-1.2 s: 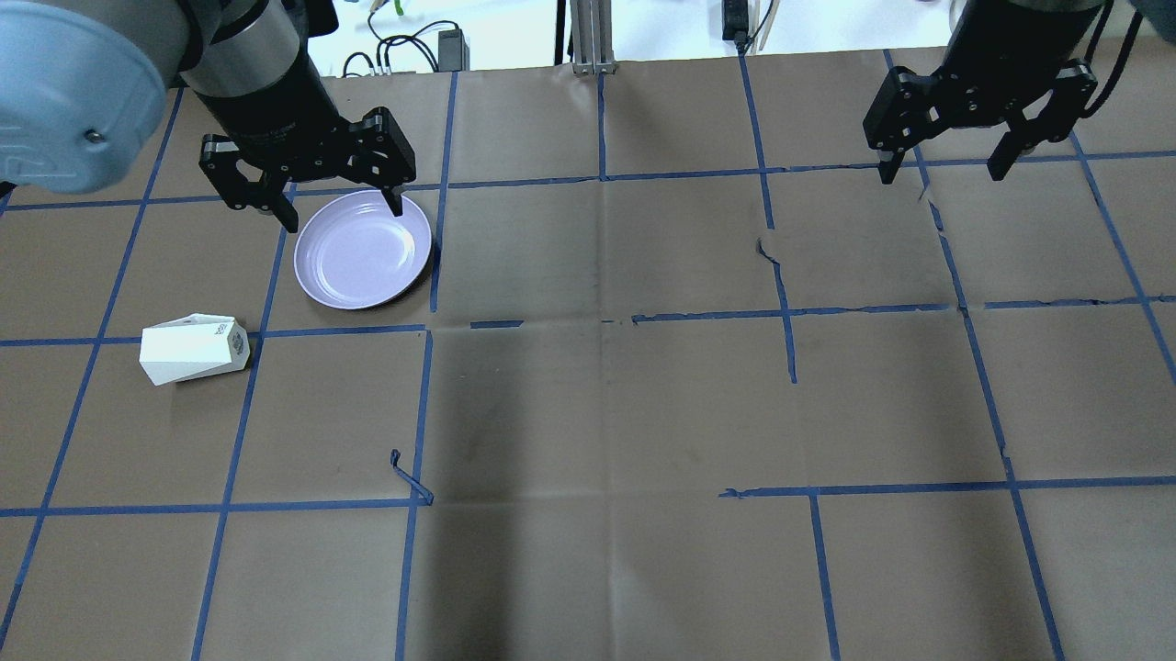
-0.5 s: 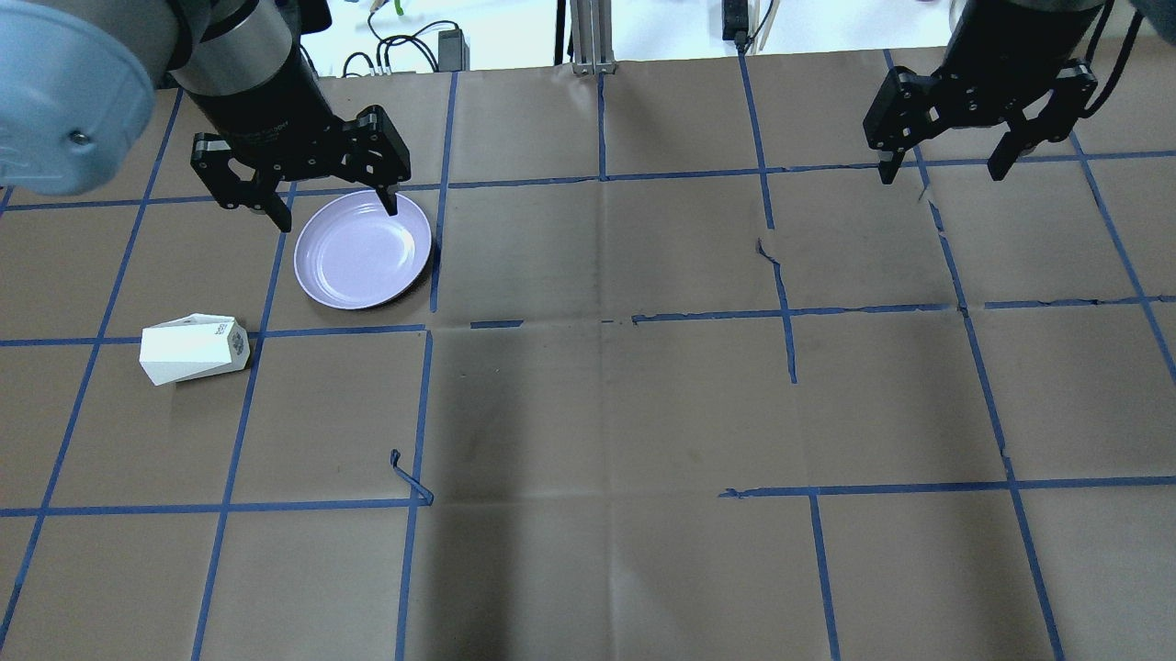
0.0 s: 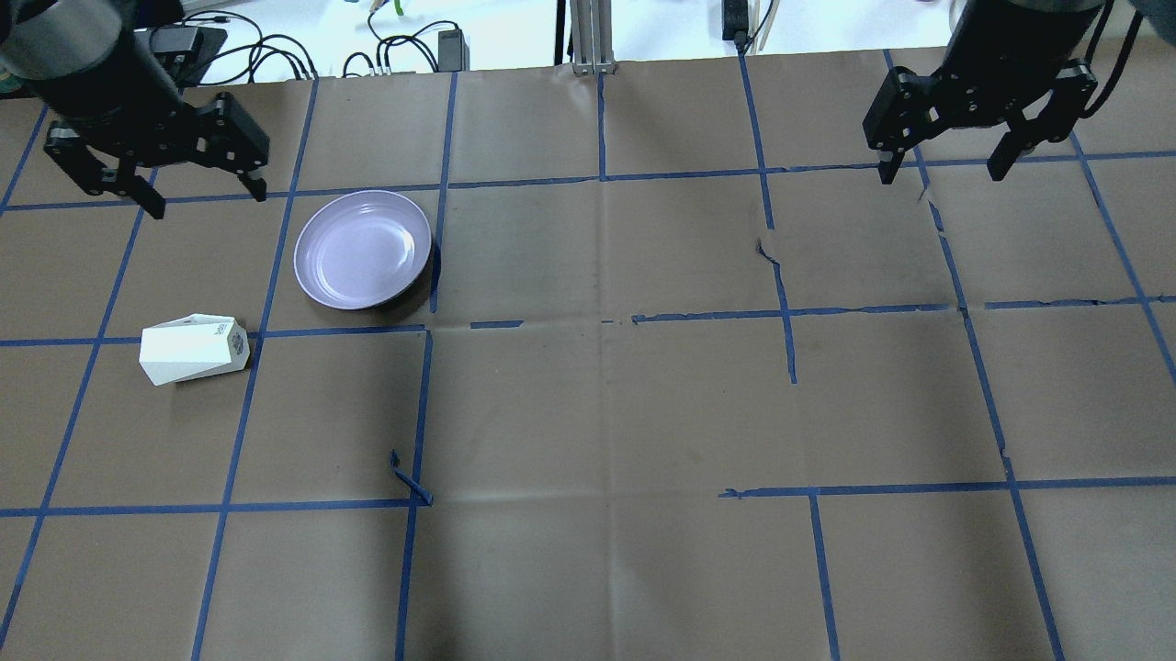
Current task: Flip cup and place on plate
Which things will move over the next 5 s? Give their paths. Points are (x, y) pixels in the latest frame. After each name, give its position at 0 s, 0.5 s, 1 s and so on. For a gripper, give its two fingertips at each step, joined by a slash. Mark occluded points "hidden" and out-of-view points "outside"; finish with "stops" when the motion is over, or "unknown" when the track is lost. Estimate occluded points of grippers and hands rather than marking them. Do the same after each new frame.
white faceted cup: (193, 349) (193, 349) (193, 349) (193, 349) (193, 349) (193, 349) (193, 349) (192, 348) (162, 330) (104, 291) (111, 242)
robot's left gripper: (164, 213)/(258, 197) outside/(30, 238) outside (3, 317)/(20, 290) (93, 341)/(81, 318) (141, 358)/(119, 333) (167, 351)/(144, 326) (177, 339)/(167, 328) (155, 321)/(153, 319) (70, 270)/(69, 267) (91, 212)/(91, 209)

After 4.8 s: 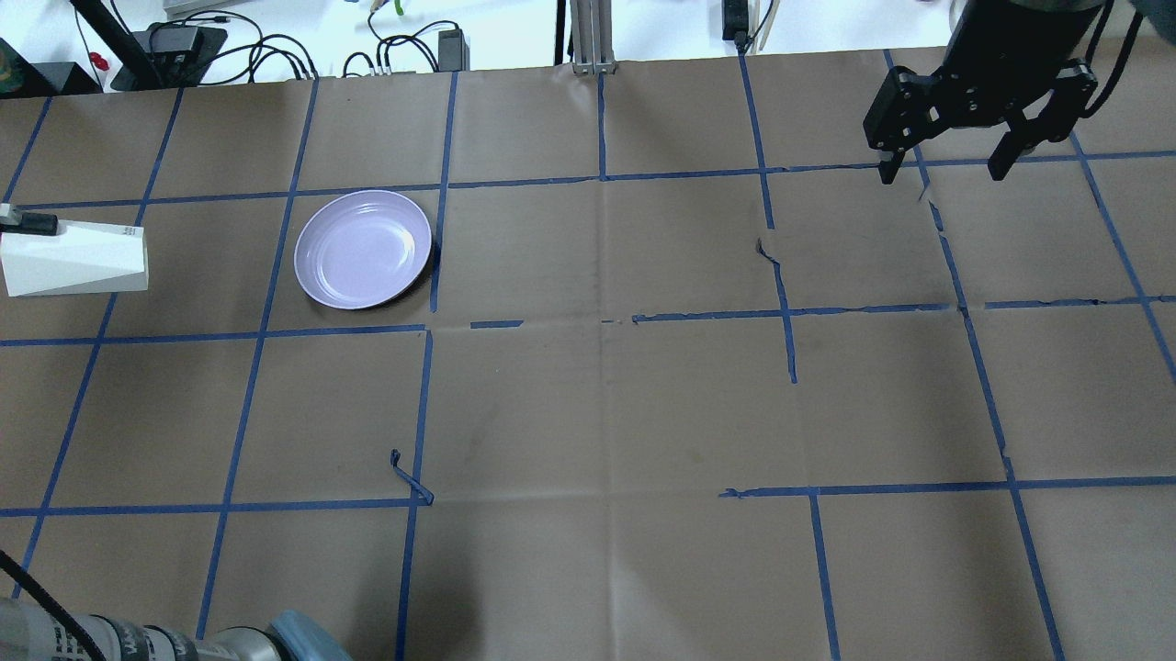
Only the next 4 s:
white faceted cup: (73, 259) (196, 203) (281, 194) (326, 223) (346, 243) (353, 247) stops
robot's left gripper: (60, 232)/(60, 228) (204, 170)/(207, 167) (315, 162)/(319, 161) (350, 209)/(353, 209) (371, 238)/(374, 237) (365, 242)/(376, 241) (334, 218)/(397, 213) (334, 212)/(414, 207) (300, 232)/(396, 226)

